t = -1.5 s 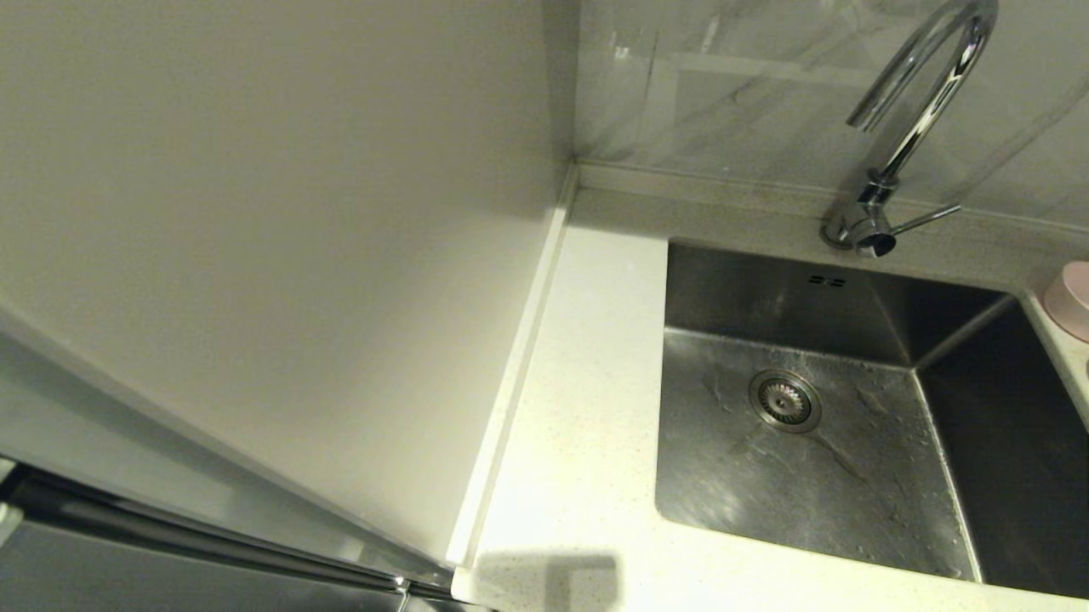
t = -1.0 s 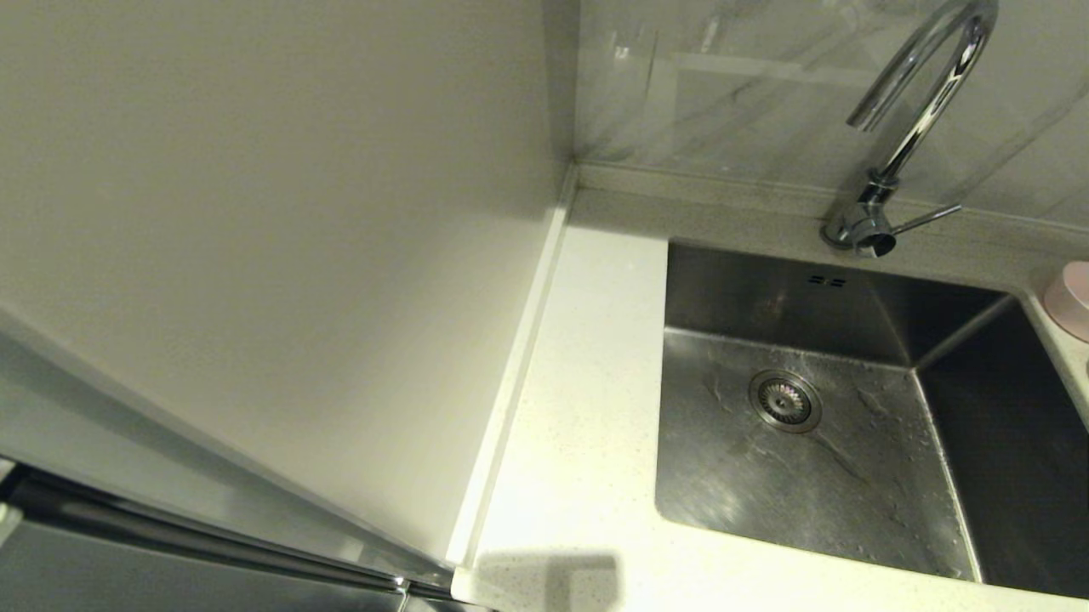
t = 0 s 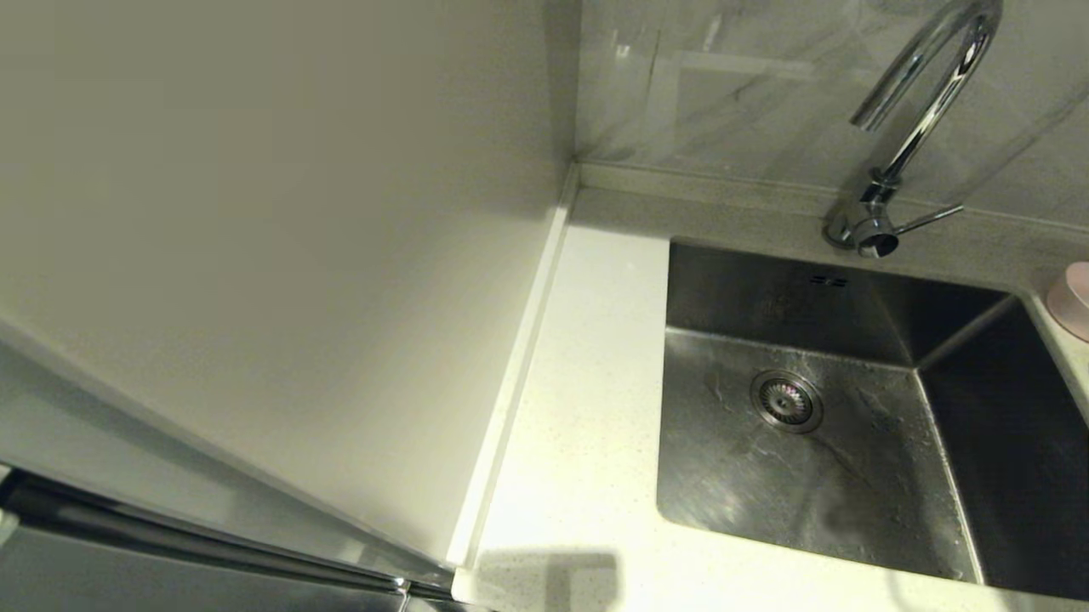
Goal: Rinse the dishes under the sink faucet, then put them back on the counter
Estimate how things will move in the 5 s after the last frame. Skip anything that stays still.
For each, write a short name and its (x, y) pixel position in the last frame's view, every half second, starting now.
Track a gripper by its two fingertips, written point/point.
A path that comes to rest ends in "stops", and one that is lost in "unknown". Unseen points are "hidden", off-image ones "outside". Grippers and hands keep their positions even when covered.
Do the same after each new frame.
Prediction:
pink bowl: (1086, 303) (1086, 303) (1086, 303) (1086, 303) (1086, 303) (1086, 303) (1086, 303) (1086, 304) (1086, 303) (1054, 345) (1039, 430)
robot's right gripper: outside outside outside outside outside (1051, 317)/outside (1024, 332)/outside (1055, 305)/(1057, 305) (1055, 287)/(1057, 287) (1012, 333)/(1014, 333) (1002, 449)/(1003, 449)

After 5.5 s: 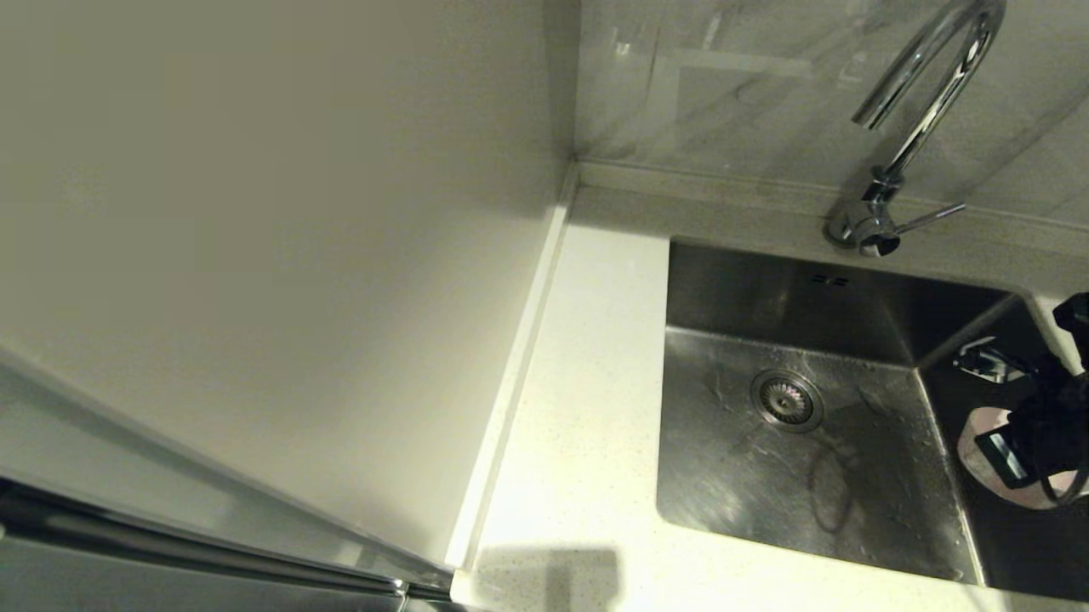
pink bowl: (1016, 457) (932, 415) (895, 386) (890, 388) stops
robot's right gripper: (975, 468)/(976, 468) (887, 429)/(888, 428) (854, 401)/(855, 401) (854, 401)/(855, 400) (844, 396)/(845, 396) (845, 393)/(846, 392) (847, 393)/(848, 393) (850, 388)/(851, 387) (842, 398)/(867, 389) (840, 391)/(886, 376) (915, 407)/(984, 394)

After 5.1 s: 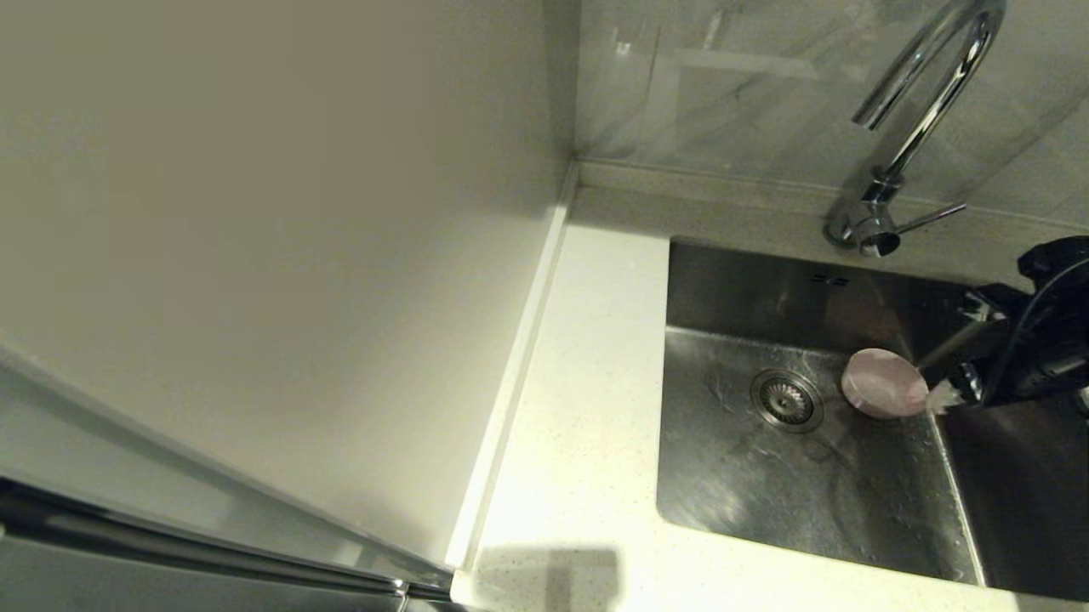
robot's right gripper: (932, 408)/(1005, 396) (1048, 370)/outside outside outside outside outside outside outside outside (1068, 419)/(1070, 418) (1018, 499)/(1020, 498)

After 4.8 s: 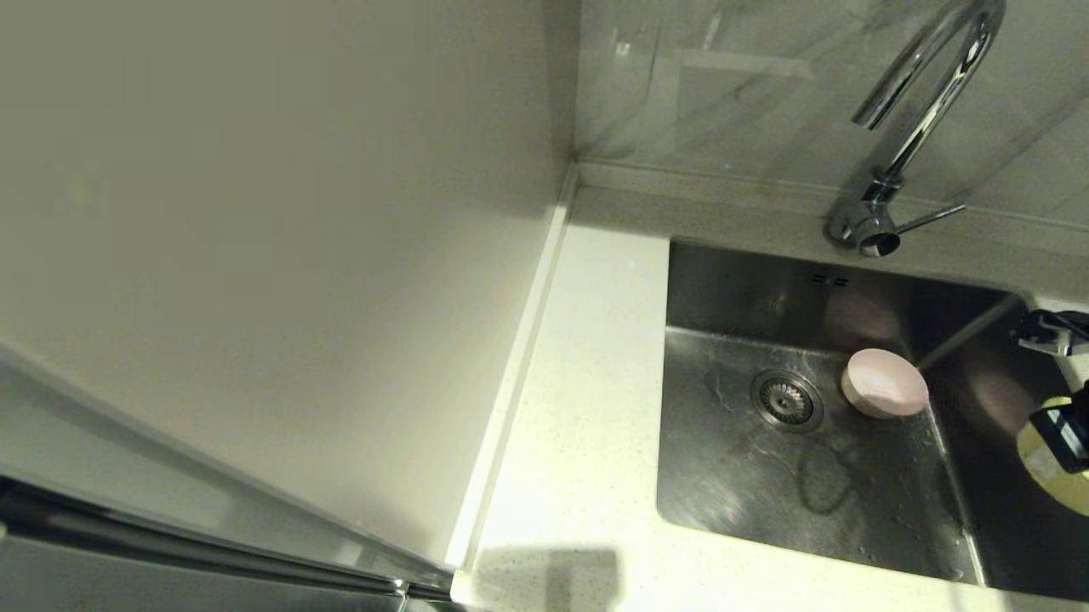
yellow bowl: (1081, 459) (1018, 477) (962, 480) (937, 471) (924, 459) stops
robot's right gripper: (1041, 469)/(1044, 468) (976, 499)/(978, 498) (914, 490)/(916, 490) (893, 485)/(894, 485) (882, 475)/(883, 475) (877, 467)/(879, 467) (878, 464)/(880, 463) (871, 466)/(887, 461) (864, 453)/(912, 443) (903, 439)/(973, 433) (1027, 372)/outside

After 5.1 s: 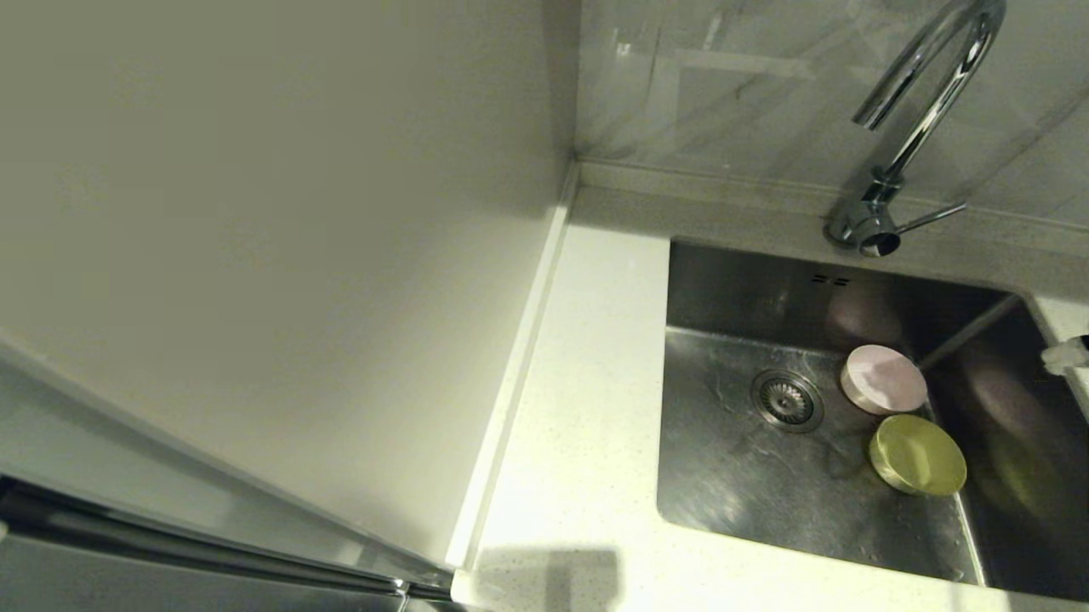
robot's right gripper: (1050, 367)/outside outside outside outside outside outside outside outside outside outside outside

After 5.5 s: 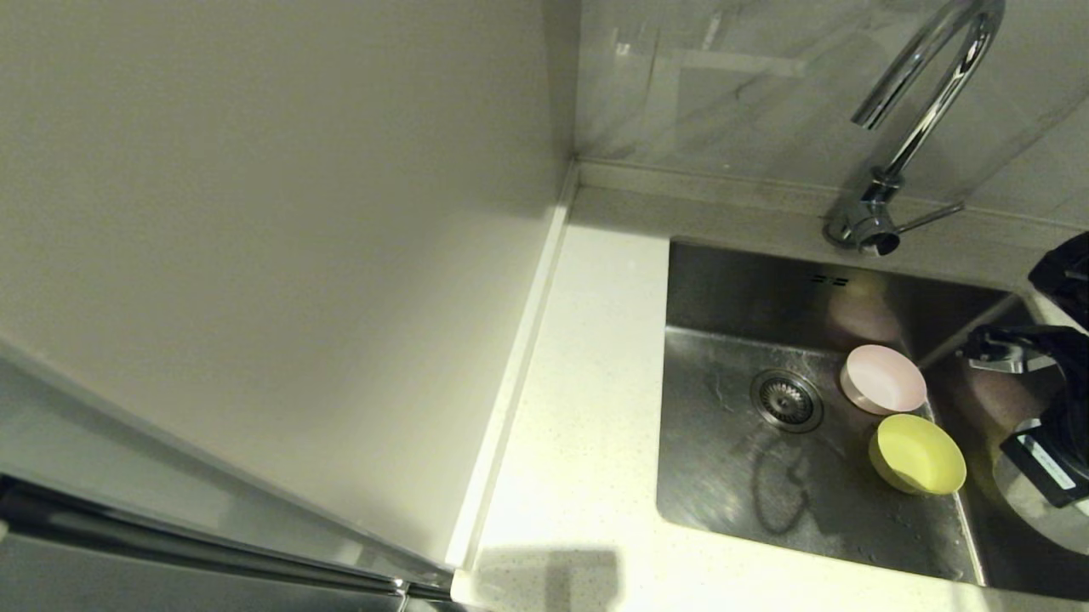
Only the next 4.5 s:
white bowl: (1062, 486) (972, 469) (883, 452) (821, 440) (814, 440) (809, 443) (805, 444) (802, 444) (807, 440) (813, 435)
robot's right gripper: (1027, 503)/(1029, 503) (937, 504)/(938, 502) (821, 483)/(822, 482) (778, 455)/(779, 454) (776, 455)/(777, 454) (783, 467)/(784, 466) (776, 465)/(777, 464) (773, 465)/(774, 464) (778, 448)/(779, 447) (787, 448)/(789, 448)

